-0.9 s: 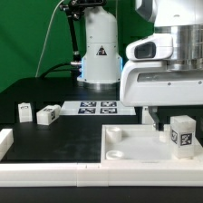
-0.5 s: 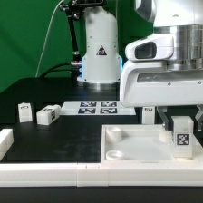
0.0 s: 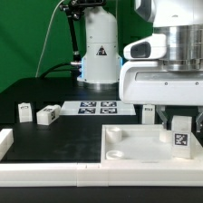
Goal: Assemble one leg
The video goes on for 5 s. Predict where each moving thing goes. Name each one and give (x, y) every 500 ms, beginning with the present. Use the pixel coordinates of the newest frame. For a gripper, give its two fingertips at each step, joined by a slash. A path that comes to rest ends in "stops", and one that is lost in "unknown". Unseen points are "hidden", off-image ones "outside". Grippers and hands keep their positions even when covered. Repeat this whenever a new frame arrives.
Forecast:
gripper: (173, 129)/(190, 130) (174, 128)/(188, 132) (178, 128)/(186, 133) (176, 126)/(189, 135) (167, 127)/(201, 134) (163, 129)/outside (169, 131)/(194, 129) (173, 130)/(191, 130) (172, 129)/(188, 131) (176, 127)/(187, 132) (180, 127)/(185, 133)

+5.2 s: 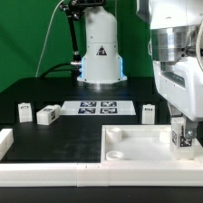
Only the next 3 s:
white table leg with tags: (183, 139) (183, 139) (183, 139) (183, 139) (180, 139) (175, 139) (164, 139)
white square tabletop: (150, 147) (150, 147) (150, 147) (150, 147) (148, 146) (144, 145) (137, 143)
gripper: (178, 126)/(188, 135) (169, 126)/(199, 134) (163, 128)/outside (160, 131)/(198, 130) (170, 131)/(188, 130) (166, 129)/(183, 131) (155, 128)/(171, 132)

